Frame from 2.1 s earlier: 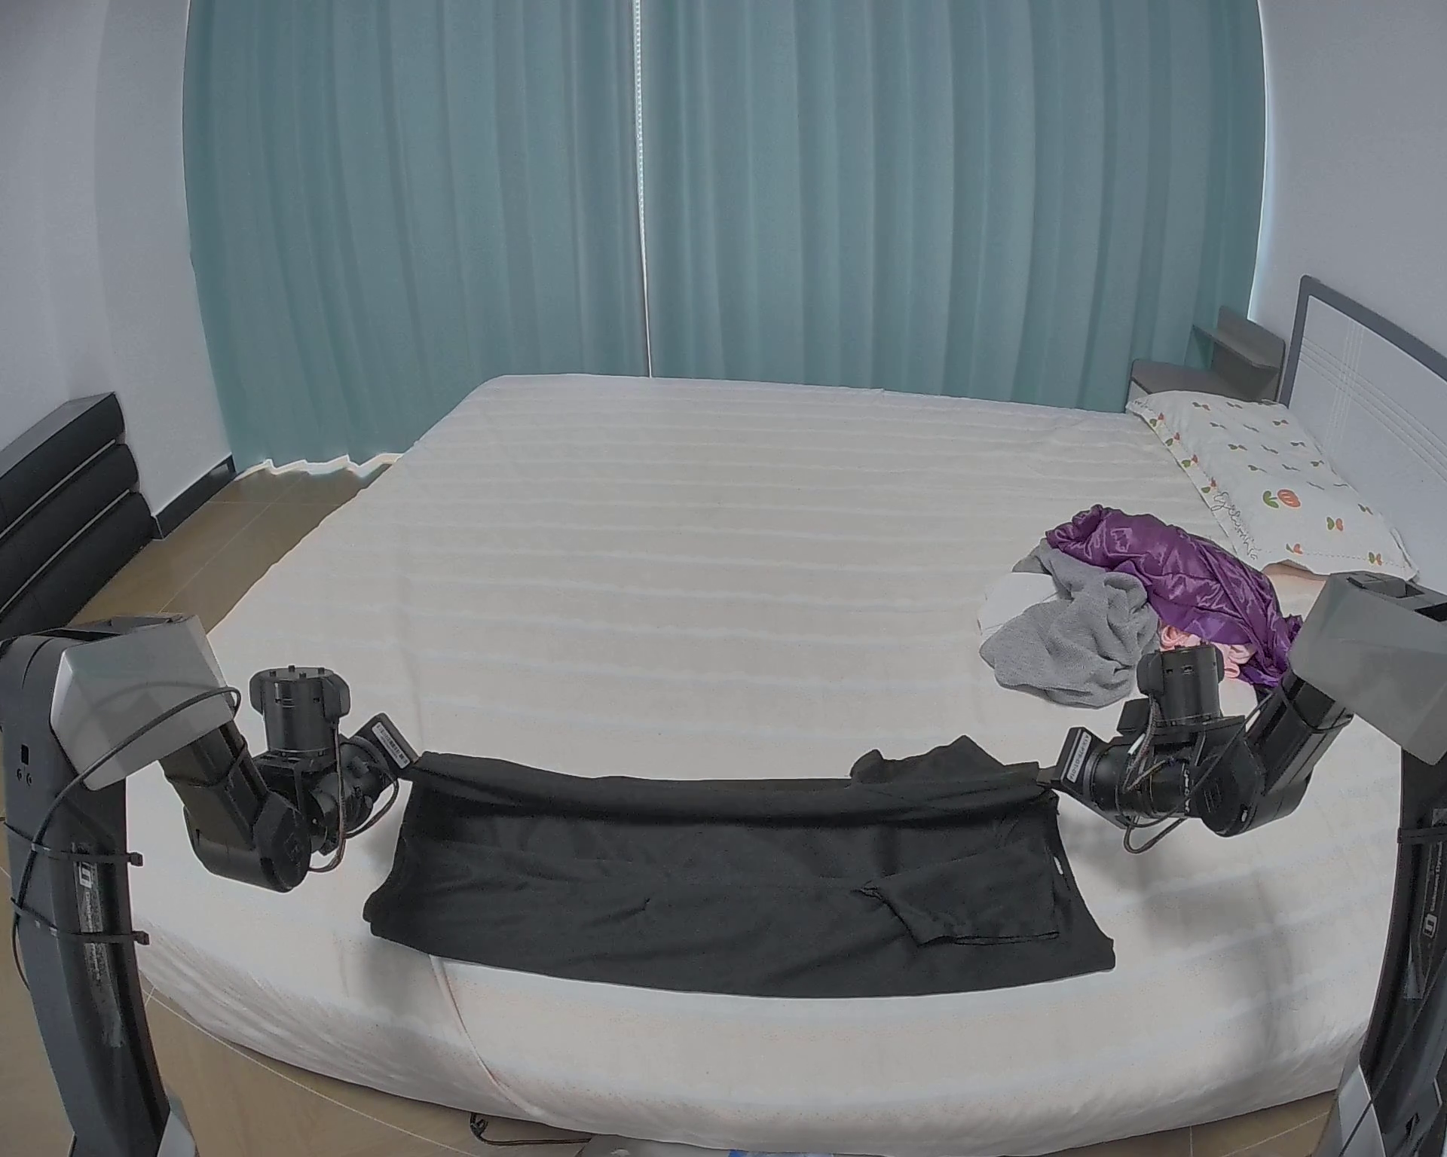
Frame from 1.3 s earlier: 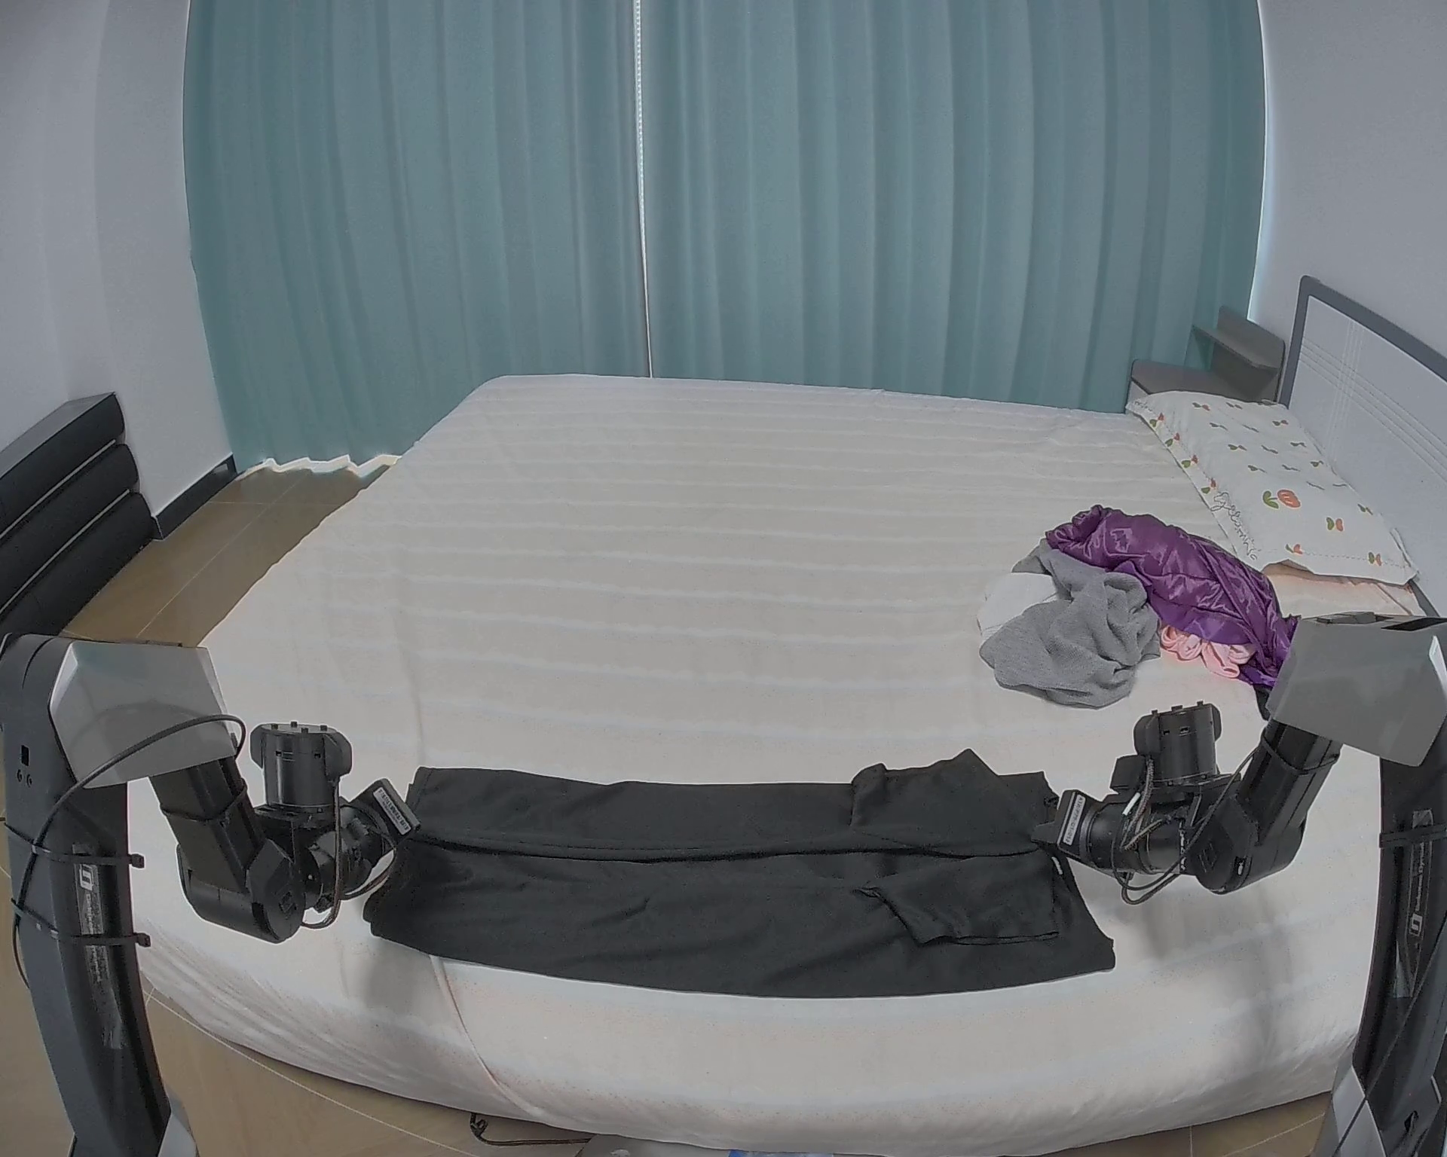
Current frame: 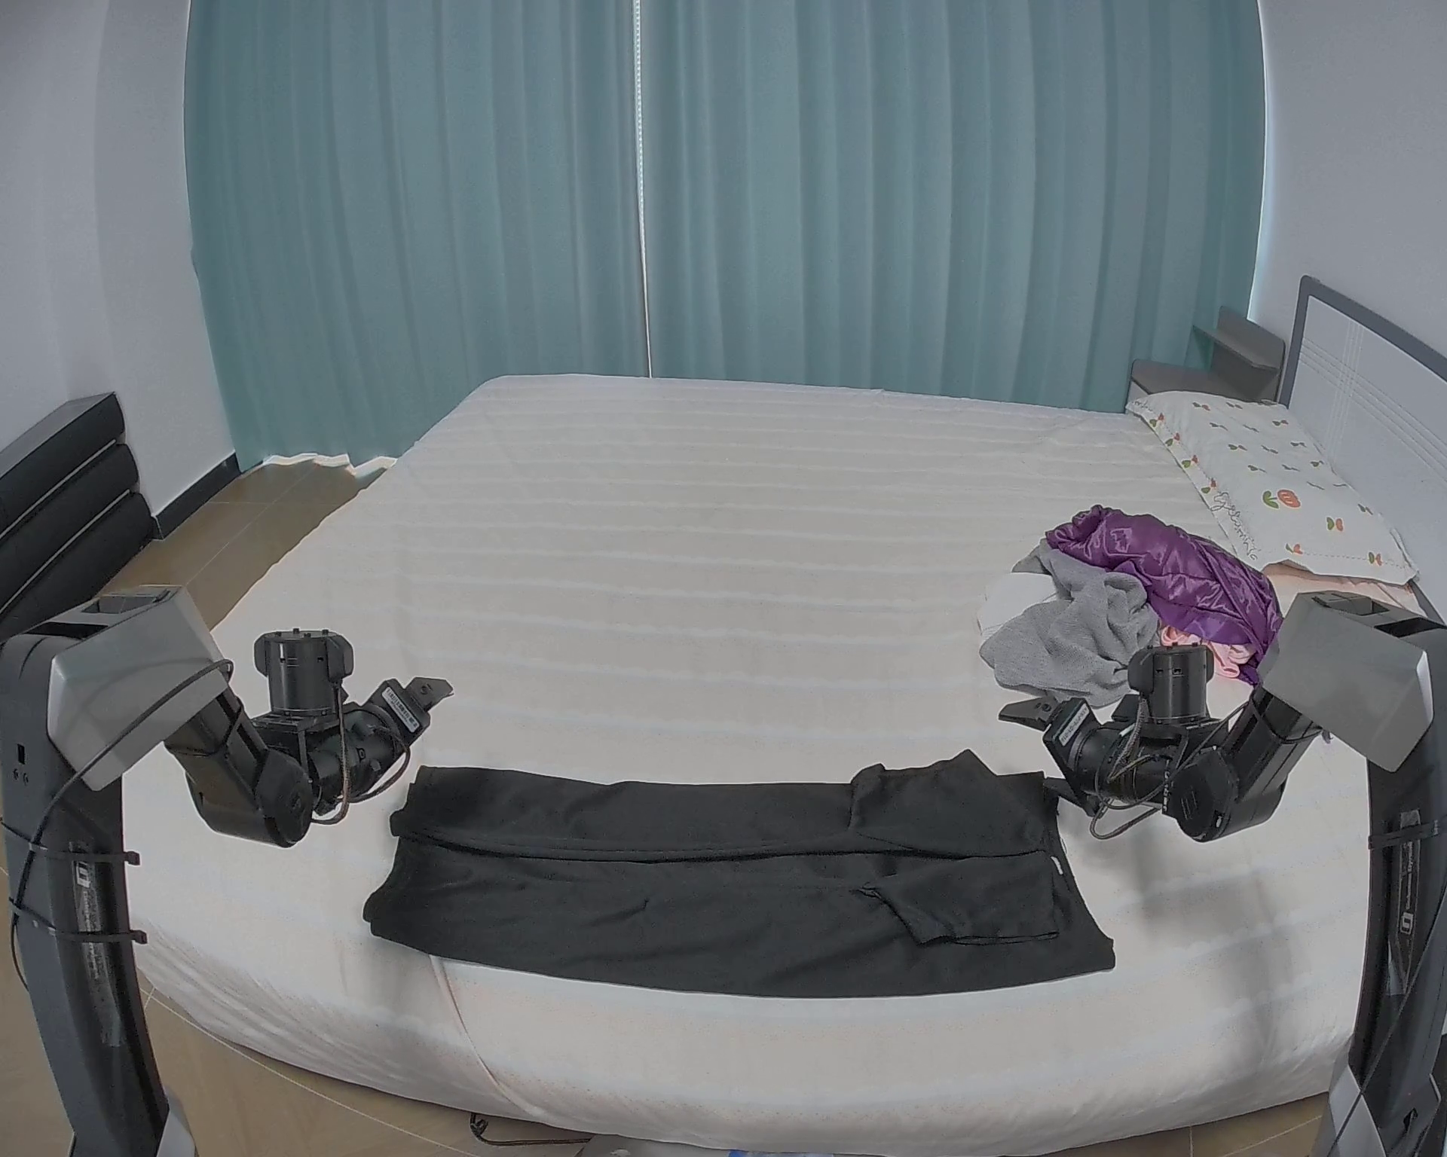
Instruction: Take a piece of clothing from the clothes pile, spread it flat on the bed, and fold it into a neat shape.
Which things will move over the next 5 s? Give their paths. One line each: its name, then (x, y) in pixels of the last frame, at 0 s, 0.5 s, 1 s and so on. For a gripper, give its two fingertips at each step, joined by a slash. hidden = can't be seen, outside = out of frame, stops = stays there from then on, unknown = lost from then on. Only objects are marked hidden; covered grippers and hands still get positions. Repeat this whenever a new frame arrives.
black shirt: (742, 877) (742, 877) (742, 876) (742, 875) (742, 875) (742, 869) (743, 866) (744, 863) (744, 863) (744, 841) (744, 820)
robot's left gripper: (387, 750)/(444, 689) (405, 781)/(468, 734) (418, 755)/(422, 752) (410, 752)/(413, 748) (411, 754)/(414, 751) (411, 744)/(414, 741) (414, 730)/(418, 727) (413, 736)/(427, 725) (376, 786)/(431, 726) (363, 899)/(420, 833) (389, 862)/(452, 802)
robot's right gripper: (1006, 716)/(1048, 782) (1003, 724)/(1046, 789) (1000, 724)/(1044, 787) (1006, 714)/(1052, 775) (1007, 752)/(1050, 797) (1046, 765)/(1049, 769) (1059, 751)/(1062, 754) (1046, 738)/(1074, 773) (1047, 737)/(1091, 806) (1063, 808)/(1104, 881) (1050, 833)/(1092, 904)

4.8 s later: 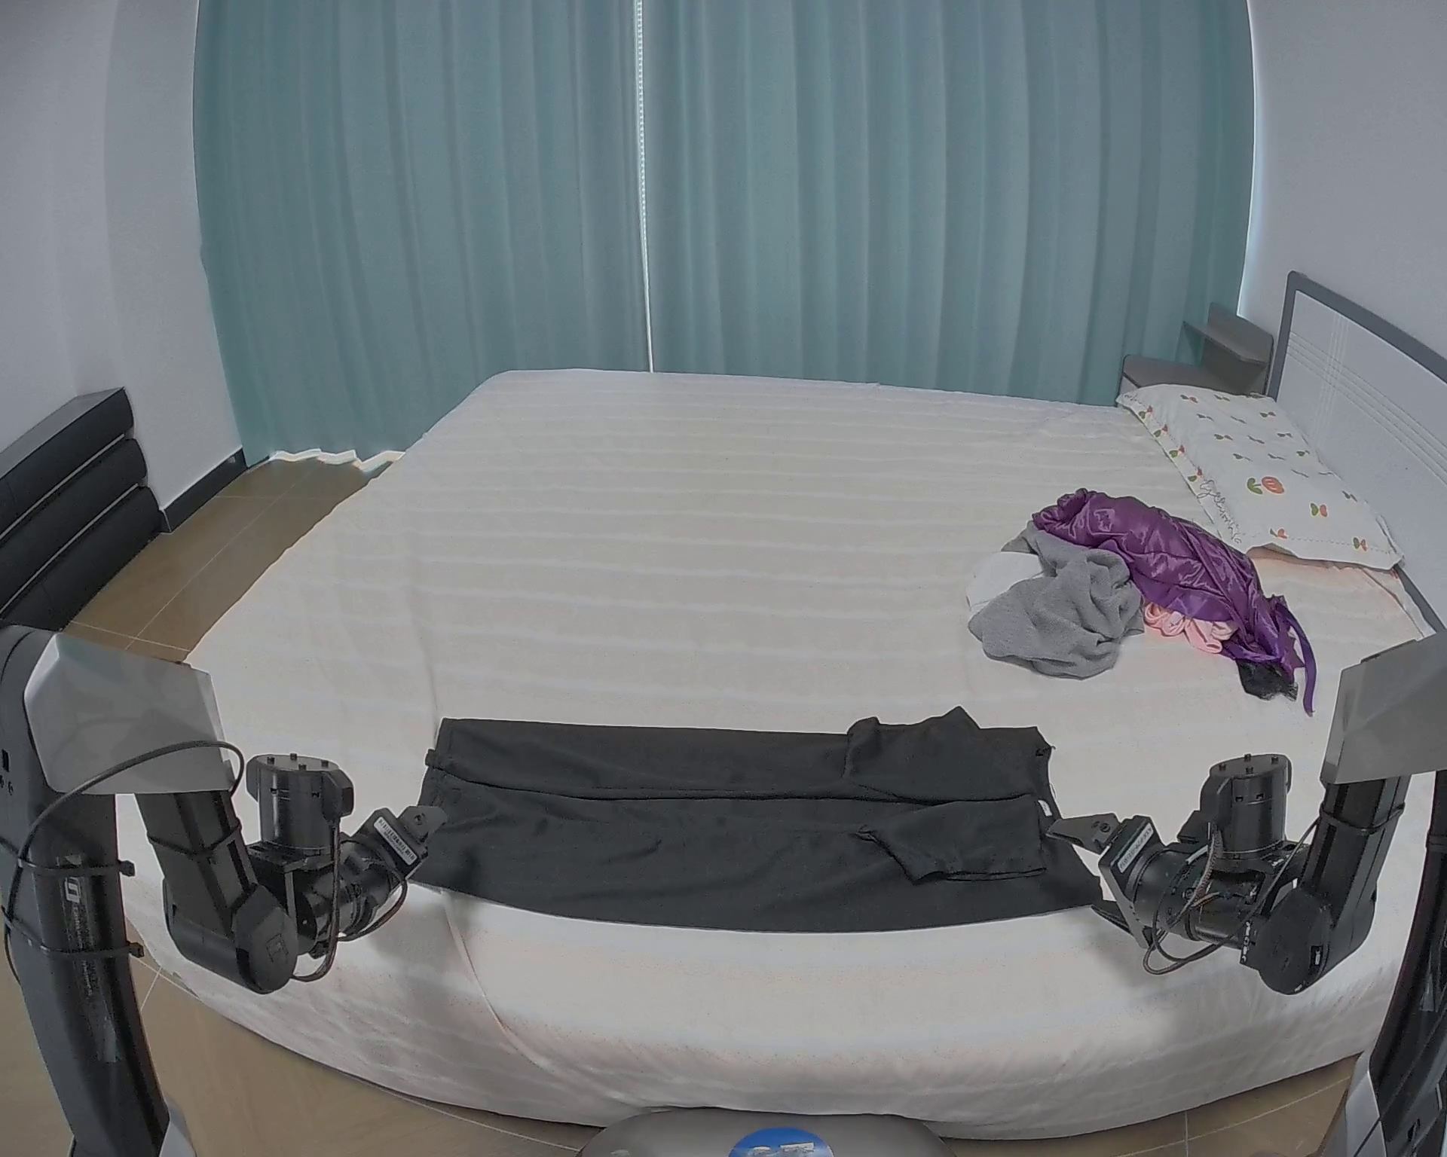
robot's left gripper: (377, 878)/(437, 814) (395, 860)/(441, 820) (385, 864)/(389, 860) (355, 882)/(416, 825) (402, 802)/(464, 751) (412, 796)/(477, 761) (420, 773)/(423, 770) (395, 780)/(442, 751) (359, 818)/(417, 760) (391, 910)/(457, 850) (396, 887)/(464, 836)
robot's right gripper: (1057, 831)/(1098, 903) (1046, 846)/(1089, 915) (1045, 851)/(1089, 920) (1045, 853)/(1089, 922) (1042, 852)/(1086, 920) (1039, 859)/(1083, 926) stops

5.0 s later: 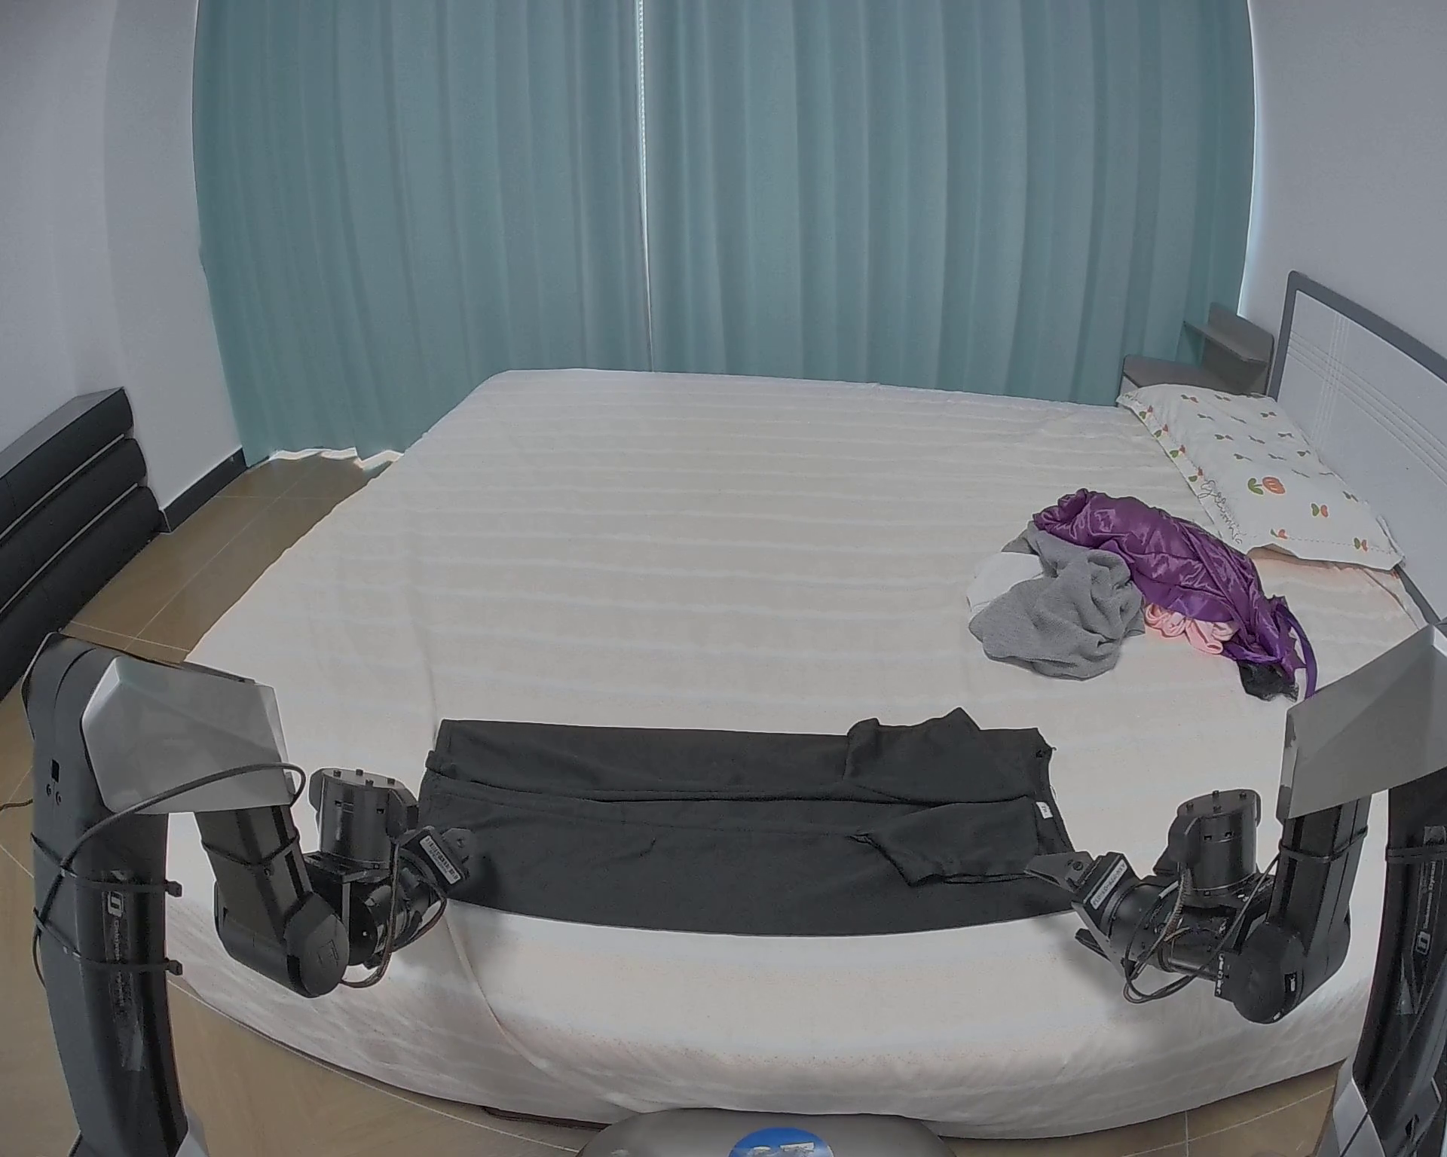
black shirt: (742, 823) (742, 823) (742, 823) (743, 822) (745, 831) (748, 856) (751, 868) (751, 870) (752, 893) (753, 915) (753, 915)
robot's left gripper: (396, 887)/(464, 836) (416, 862)/(420, 858) (416, 863)/(420, 860) (402, 855)/(406, 851) (386, 870)/(390, 867) (384, 907)/(388, 905) (354, 928)/(438, 890) (345, 864)/(415, 805) (359, 856)/(424, 795) (387, 873)/(453, 815) (393, 882)/(457, 824)
robot's right gripper: (1034, 867)/(1081, 933) (1013, 874)/(1073, 929) (1033, 873)/(1044, 882) (1054, 870)/(1058, 874) (1072, 880)/(1076, 884) (1076, 921)/(1080, 924) (1051, 898)/(1116, 941) (1103, 821)/(1154, 877) (1091, 834)/(1140, 891) (1075, 847)/(1124, 903) (1036, 839)/(1084, 885)

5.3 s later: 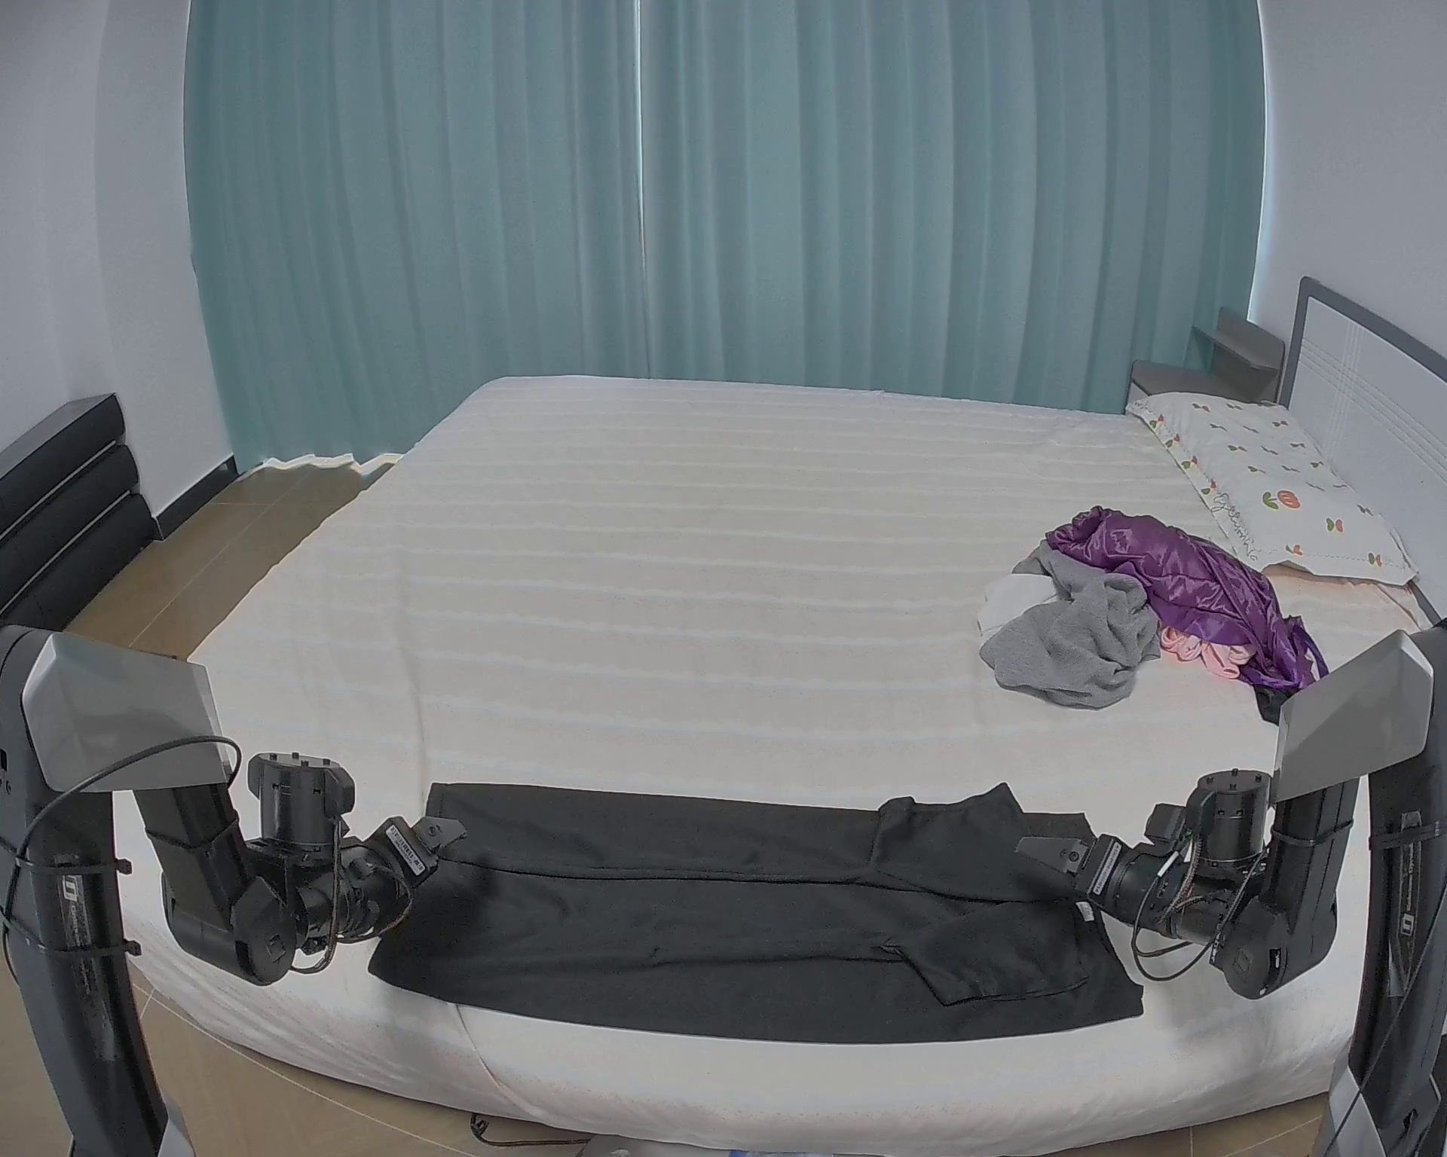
robot's left gripper: (394, 885)/(458, 828) (395, 887)/(459, 830) (397, 881)/(462, 825) (396, 870)/(464, 817) (420, 852)/(426, 847) (403, 847)/(407, 844) (385, 870)/(435, 833) (373, 865)/(431, 802) (371, 861)/(428, 797) (371, 856)/(428, 793) (380, 820)/(437, 756)
robot's right gripper: (1024, 845)/(1078, 880) (1018, 882)/(1076, 905) (1057, 904)/(1060, 905) (1066, 884)/(1069, 885) (1064, 888)/(1067, 889) (1065, 881)/(1068, 883) (1052, 869)/(1080, 882) (1028, 815)/(1080, 852) (1036, 849)/(1046, 854) (1056, 868)/(1060, 869) (1045, 879)/(1073, 891)

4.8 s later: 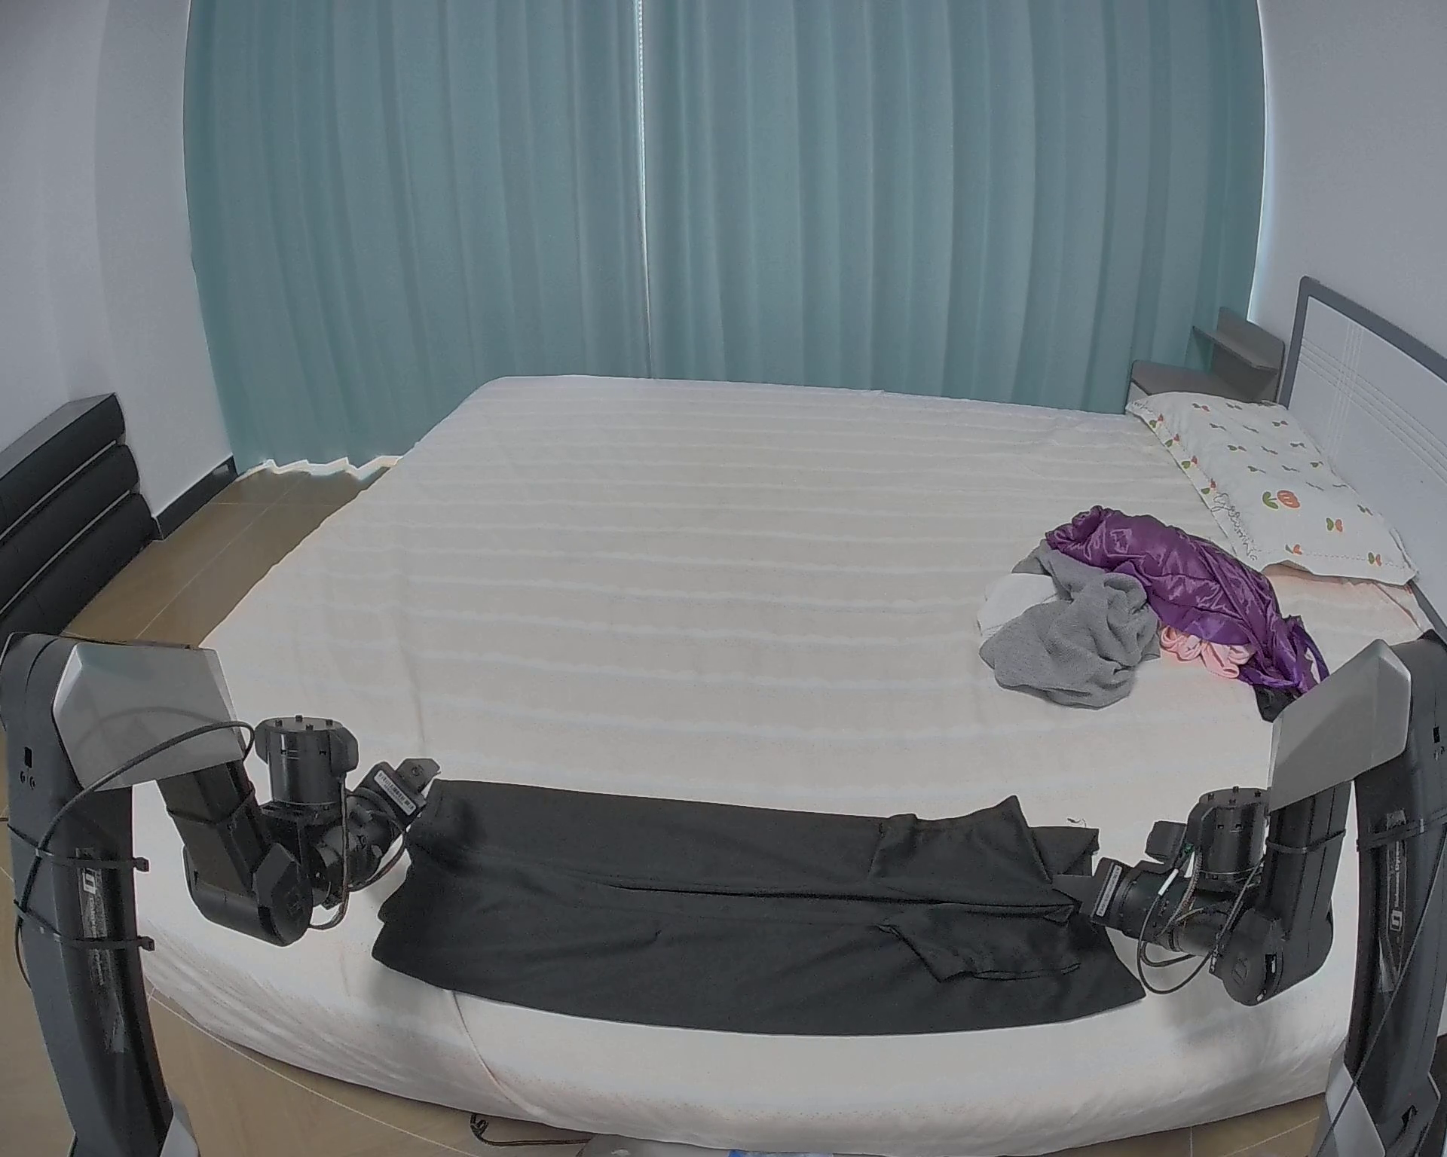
black shirt: (753, 913) (753, 913) (753, 913) (753, 913) (752, 912) (751, 908) (752, 910) (754, 912) (755, 907) (753, 893) (753, 867)
robot's left gripper: (374, 830)/(430, 766) (396, 827)/(458, 771) (408, 850)/(484, 824) (415, 858)/(472, 841) (438, 847)/(445, 844) (428, 820)/(434, 817) (429, 830)/(438, 826) (405, 857)/(480, 827) (446, 844)/(451, 842) (445, 839)/(451, 836) (450, 816)/(456, 814)
robot's right gripper: (1059, 881)/(1062, 883) (1038, 863)/(1093, 892) (1052, 856)/(1103, 892) (1048, 861)/(1099, 896) (1052, 851)/(1098, 896) stops

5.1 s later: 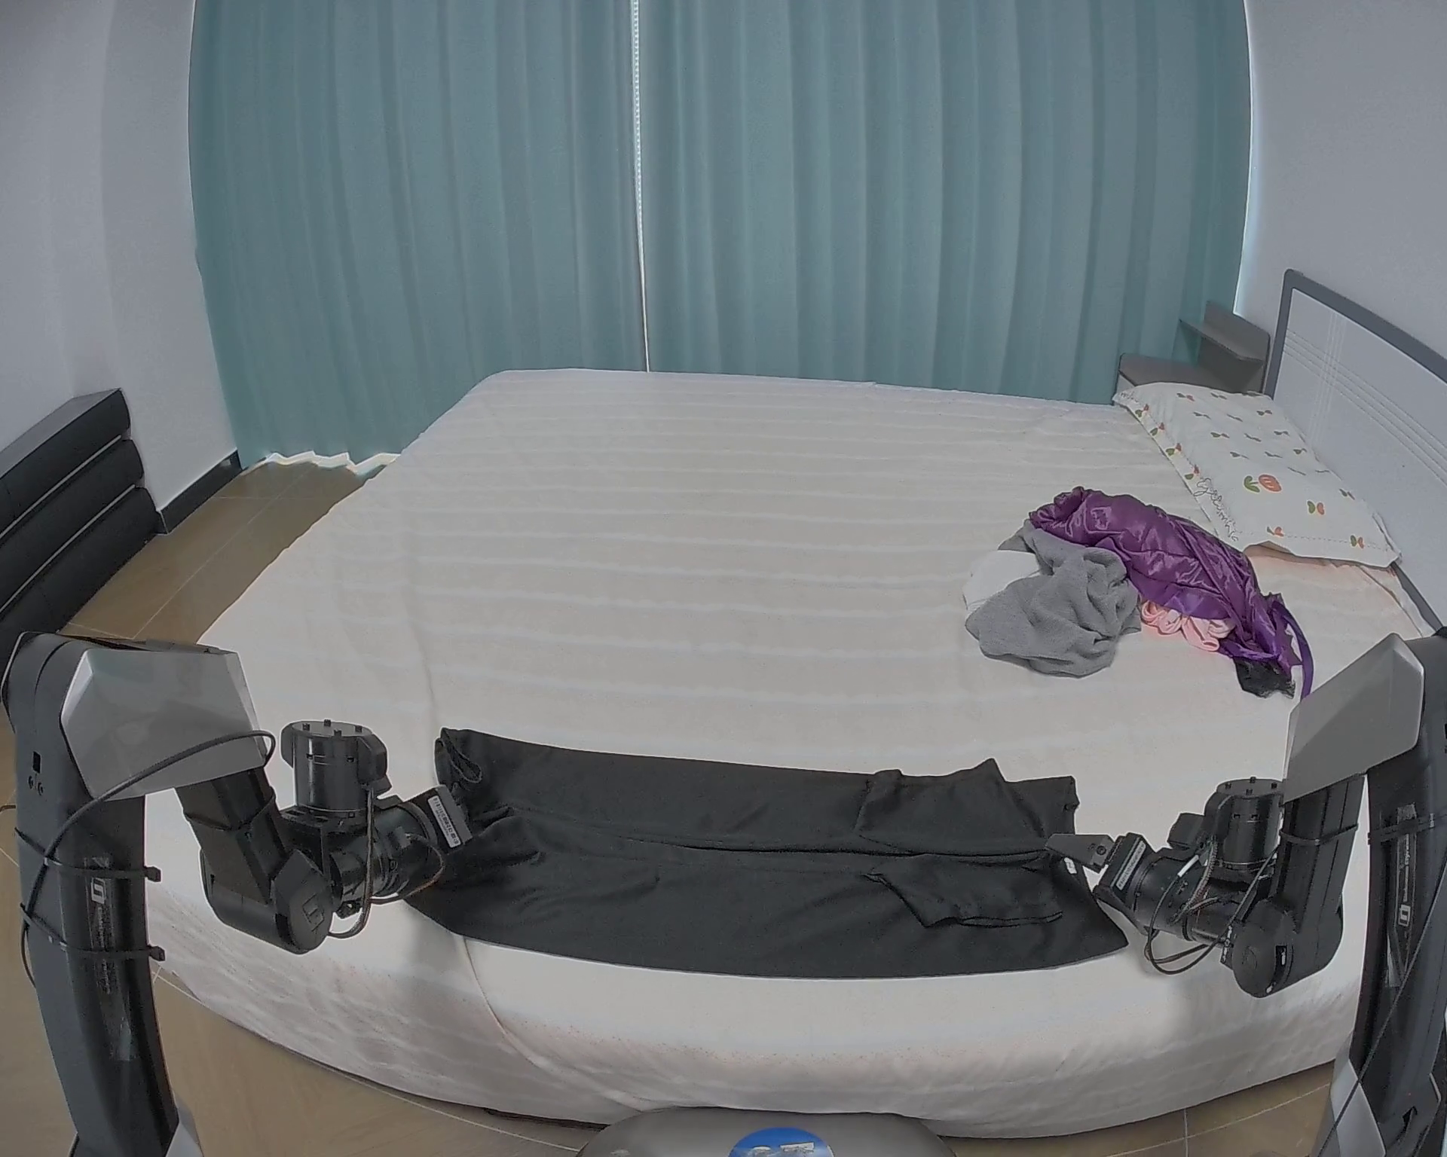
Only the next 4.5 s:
black shirt: (753, 861) (726, 867) (680, 876) (629, 881) (590, 880) (558, 879) (558, 879) (610, 879) (716, 879) (822, 879)
robot's left gripper: (453, 814)/(459, 811) (474, 795)/(480, 793) (501, 773)/(507, 771) (573, 766)/(580, 764) (644, 776)/(651, 774) (601, 829)/(700, 796) (489, 838)/(560, 771) (437, 849)/(493, 773) (443, 857)/(499, 782) (446, 864)/(503, 790)
robot's right gripper: (1053, 843)/(1097, 889) (1053, 843)/(1097, 889) (1052, 844)/(1097, 890) (1052, 844)/(1097, 891) (1052, 846)/(1097, 892) (1052, 848)/(1098, 893) (1051, 849)/(1097, 894) (1047, 848)/(1094, 893) (976, 855)/(1042, 888) (897, 890)/(988, 906)

